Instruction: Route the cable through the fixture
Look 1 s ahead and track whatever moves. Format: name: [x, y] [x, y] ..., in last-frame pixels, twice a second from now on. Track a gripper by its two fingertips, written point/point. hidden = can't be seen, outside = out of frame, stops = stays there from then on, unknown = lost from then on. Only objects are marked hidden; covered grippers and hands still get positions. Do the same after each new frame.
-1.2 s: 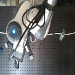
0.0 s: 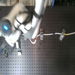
robot's right gripper: [22, 33]/[22, 32] [24, 34]/[24, 33] [23, 31]/[23, 30]

